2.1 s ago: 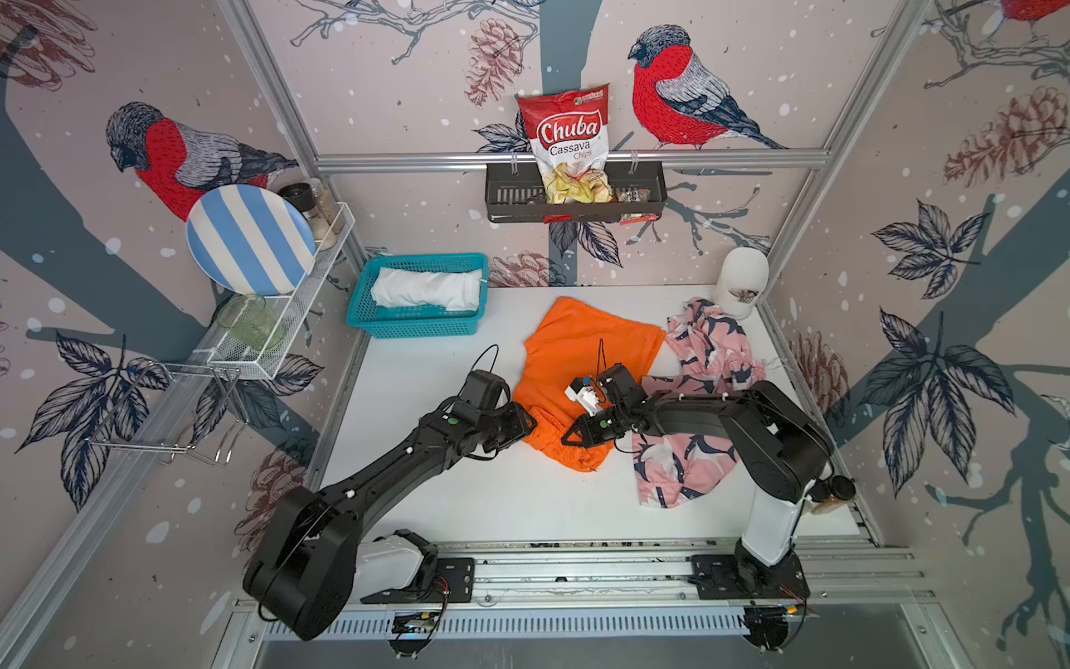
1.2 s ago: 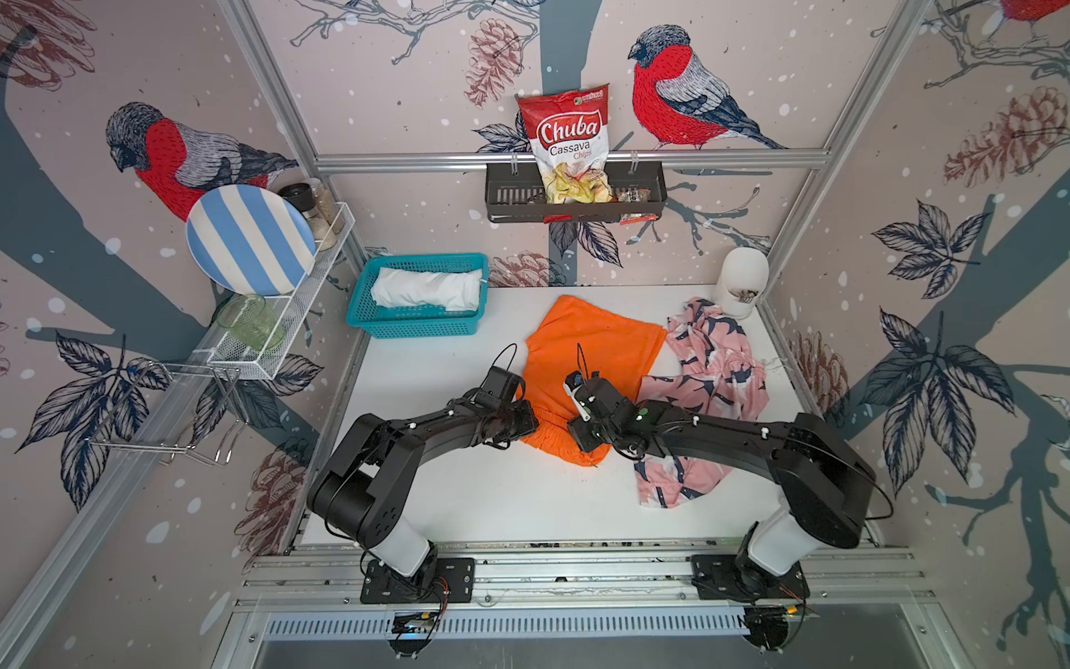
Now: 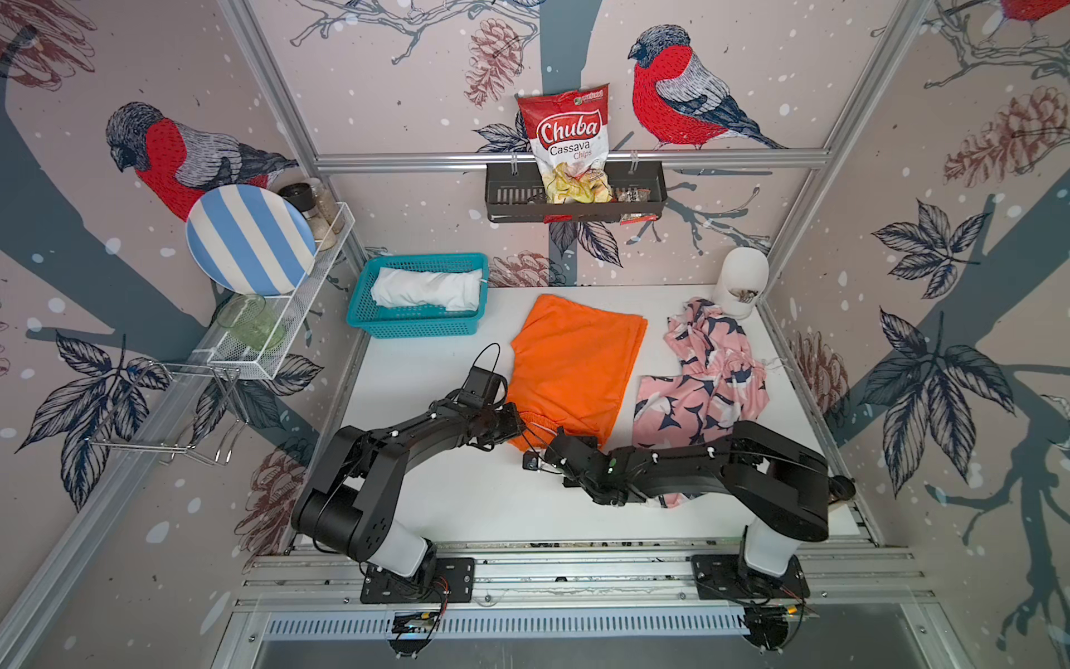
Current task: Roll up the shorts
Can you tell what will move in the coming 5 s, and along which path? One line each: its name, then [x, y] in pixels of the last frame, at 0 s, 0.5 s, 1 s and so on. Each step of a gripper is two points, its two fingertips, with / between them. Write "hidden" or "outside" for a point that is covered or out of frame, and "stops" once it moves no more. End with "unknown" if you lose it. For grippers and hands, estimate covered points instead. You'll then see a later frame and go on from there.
orange shorts: [575, 373] [560, 398] [565, 399] [567, 399] [567, 397] [567, 396] [567, 400] [568, 400] stops
robot's left gripper: [514, 430]/[524, 426] [483, 420]/[505, 410] [493, 464]/[517, 442] [507, 454]/[510, 451] [507, 452]/[510, 450] [505, 455]/[512, 448] [481, 436]/[508, 419] [494, 438]/[519, 425] [496, 447]/[520, 436] [496, 441]/[517, 432] [490, 443]/[510, 434]
robot's right gripper: [566, 448]/[567, 444] [544, 474]/[546, 471] [543, 470]/[545, 469] [539, 474]/[552, 458] [531, 492]/[544, 446] [536, 479]/[540, 461] [532, 474]/[534, 471] [552, 452]/[553, 452] [557, 445]/[562, 445] [556, 449]/[584, 420] [552, 471]/[566, 435]

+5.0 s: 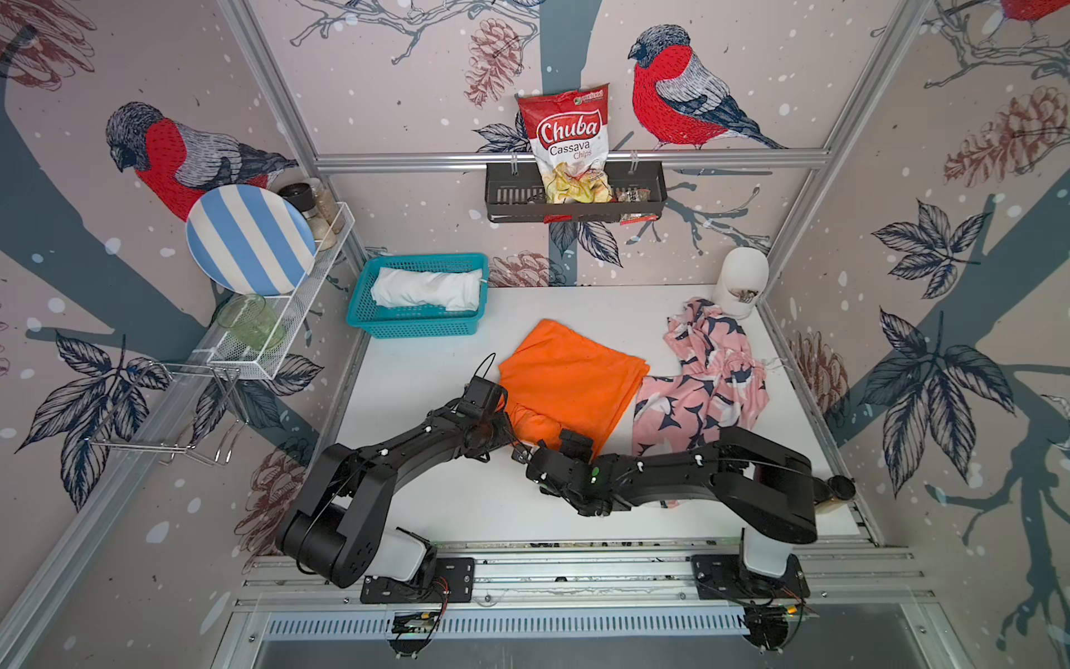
orange shorts: [568, 391] [560, 400] [549, 419] [555, 412] [562, 401] [565, 397] [564, 399] [559, 406] [550, 419] stops
robot's left gripper: [490, 443]/[510, 434] [479, 440]/[506, 427] [475, 455]/[502, 437] [482, 448]/[501, 434] [484, 435]/[504, 426] [486, 432]/[505, 424] [483, 428]/[504, 419] [478, 412]/[503, 400] [477, 424]/[502, 411] [485, 420]/[504, 413] [487, 420]/[506, 415]
robot's right gripper: [552, 471]/[566, 435] [546, 471]/[549, 465] [530, 484]/[533, 481] [542, 462]/[544, 462] [548, 441]/[563, 440] [538, 454]/[570, 421] [550, 452]/[563, 431] [537, 471]/[542, 465] [539, 472]/[542, 472] [549, 454]/[564, 454] [527, 456]/[562, 427]

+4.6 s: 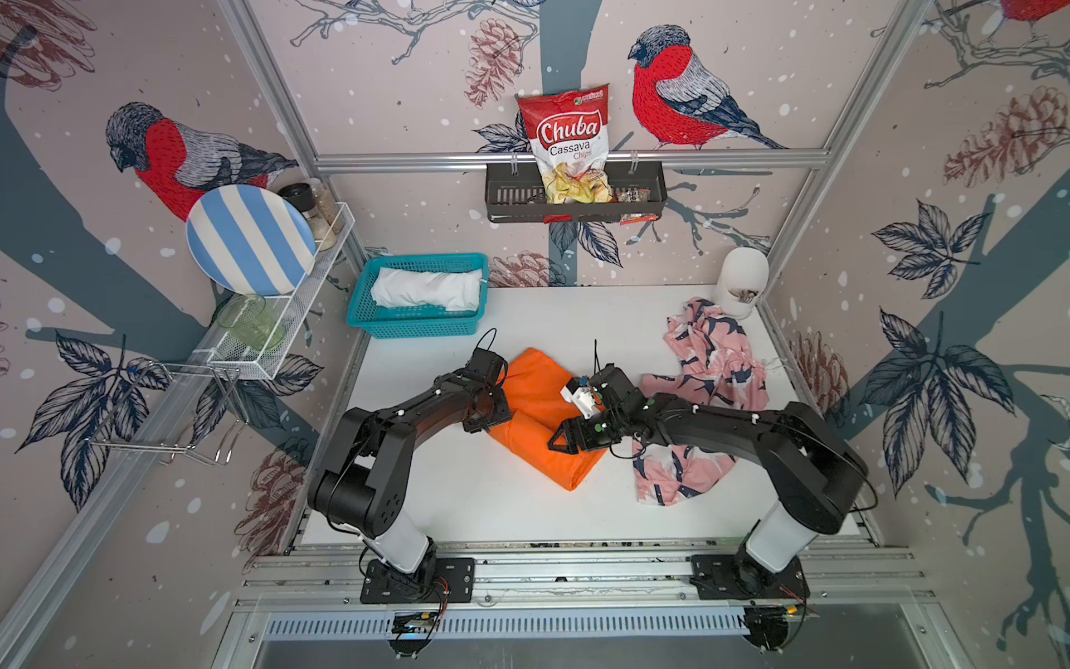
orange shorts: [552, 418] [553, 418] [552, 420] [547, 429] [548, 435] [548, 435] [553, 439] [558, 443] stops
robot's left gripper: [486, 421]/[505, 414] [487, 420]/[507, 414] [485, 417]/[508, 410] [473, 416]/[502, 404] [481, 432]/[502, 424] [481, 431]/[502, 423] [480, 430]/[506, 421] [472, 407]/[501, 395] [508, 410]/[521, 405] stops
robot's right gripper: [548, 447]/[569, 443] [528, 463]/[561, 431] [539, 475]/[551, 462] [533, 482]/[540, 479] [532, 476]/[554, 468] [521, 476]/[557, 444] [537, 482]/[549, 468] [532, 485]/[542, 481] [552, 476]/[558, 478] [540, 470]/[562, 467] [534, 465]/[575, 441]

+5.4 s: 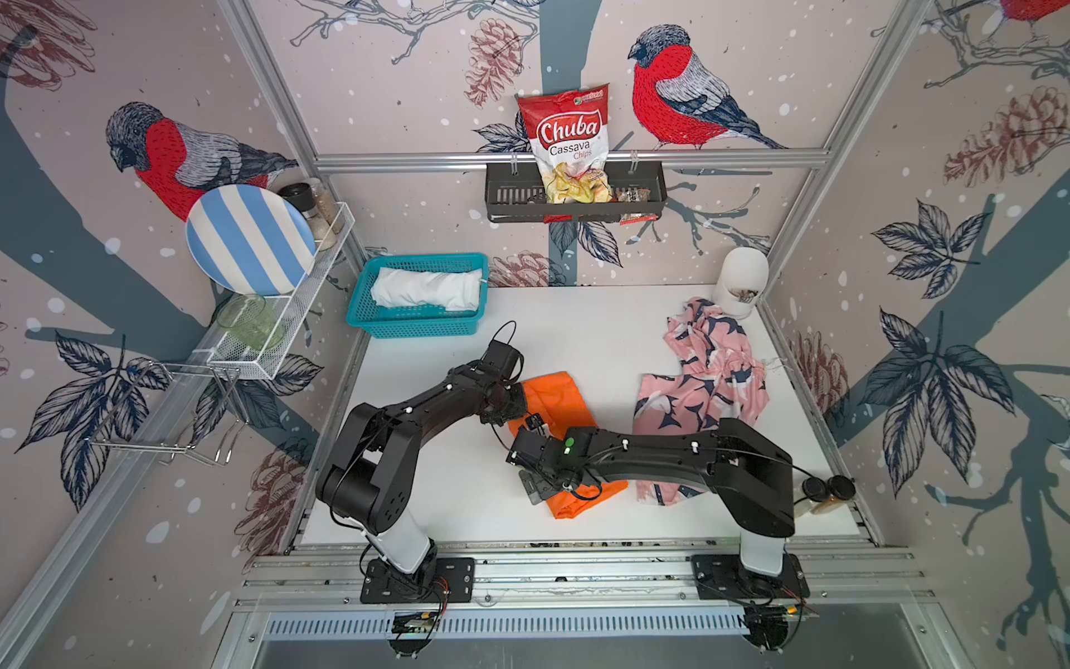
orange shorts: [565, 447] [567, 457] [586, 460] [590, 455] [592, 455] [582, 455] [569, 455] [568, 450] [579, 447] [585, 448] [585, 438]
robot's left gripper: [513, 413]/[521, 410] [507, 400]/[527, 394] [540, 410]/[561, 406] [556, 407]/[561, 406] [555, 409]/[561, 408] [547, 410]/[552, 409] [494, 412]/[510, 408] [503, 411]/[525, 403] [545, 438]/[573, 427] [566, 450]/[586, 440] [580, 440]/[582, 439]
robot's right gripper: [533, 484]/[570, 463] [558, 485]/[566, 484] [579, 490]/[582, 493] [575, 454]/[607, 458] [549, 471]/[596, 461] [587, 478]/[610, 466] [554, 494]/[569, 490] [574, 477]/[582, 480] [586, 478]/[591, 482] [589, 479]/[594, 483] [591, 475]/[601, 481]

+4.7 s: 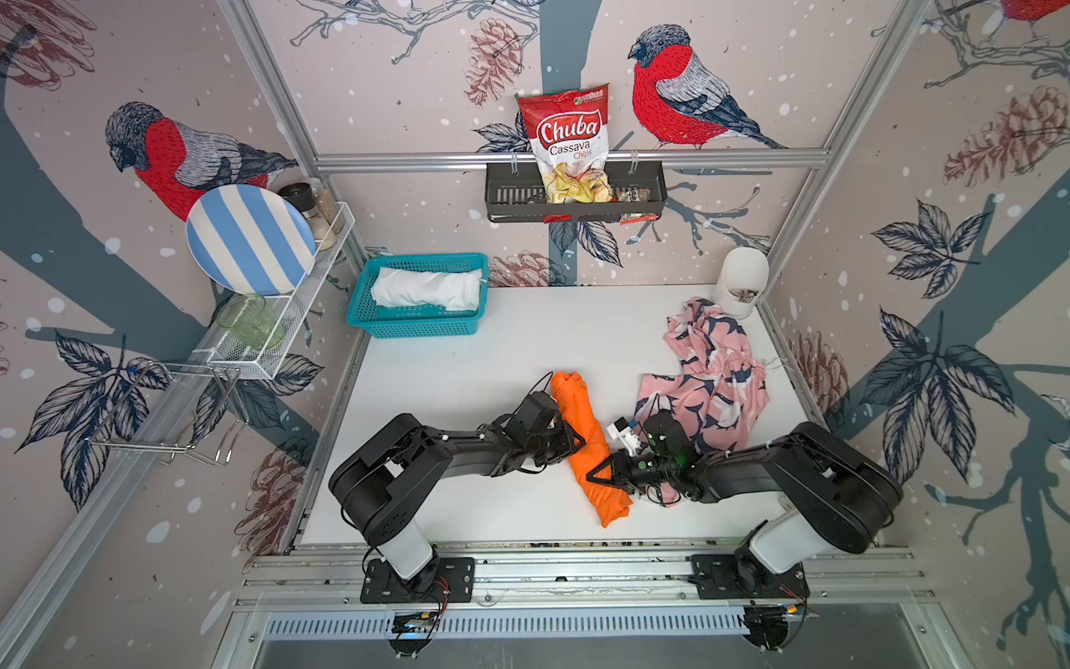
orange shorts: [587, 448] [583, 432] [526, 337] [473, 260] [443, 257] [424, 289] [418, 303] stops
robot's left gripper: [576, 448]/[585, 444] [575, 422]/[577, 421] [527, 327]/[529, 326] [470, 250]/[472, 248] [444, 262]/[445, 260] [419, 290]/[419, 287] [417, 307]/[421, 289] [410, 313]/[413, 288] [400, 298]/[404, 273] [402, 316]/[406, 295] [410, 313]/[412, 291]
robot's right gripper: [589, 479]/[594, 483] [593, 474]/[608, 482] [599, 445]/[620, 455] [600, 446]/[623, 458] [591, 453]/[614, 464] [588, 452]/[610, 462] [587, 448]/[609, 458] [588, 442]/[611, 452] [590, 445]/[613, 454] stops

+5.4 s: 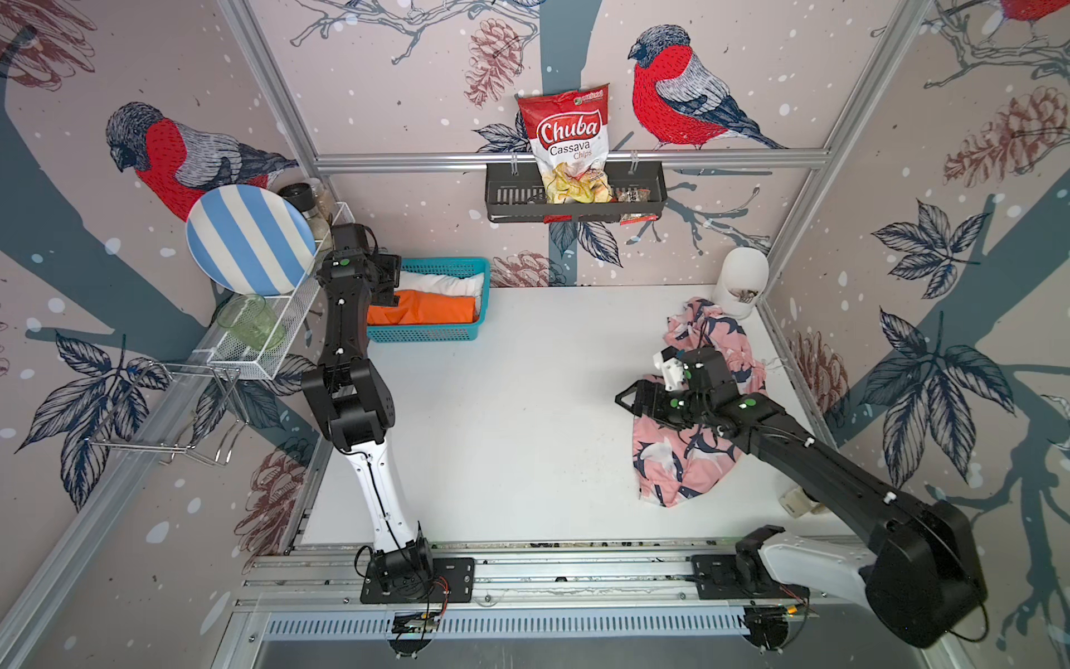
pink shark-print shorts: [699, 406] [699, 406] [663, 388] [602, 357] [542, 326] [551, 371] [553, 380] [553, 379] [551, 365] [573, 345] [597, 338]
robot's left gripper: [399, 293]/[401, 267] [446, 316]/[463, 295] [465, 383]/[487, 369] [432, 376]/[459, 361] [425, 373]/[452, 358] [466, 394]/[488, 383] [454, 394]/[479, 380] [469, 373]/[482, 364] [472, 344]/[473, 344] [431, 298]/[432, 298] [429, 280]/[430, 279]
robot's right gripper: [617, 399]/[643, 409] [656, 388]/[688, 395] [645, 382]/[658, 382] [547, 278]/[549, 277] [665, 287]/[667, 288] [684, 344]/[711, 360] [648, 352]/[678, 361] [643, 356]/[666, 364] [661, 333]/[663, 333] [759, 282]/[760, 282] [817, 233]/[818, 233]

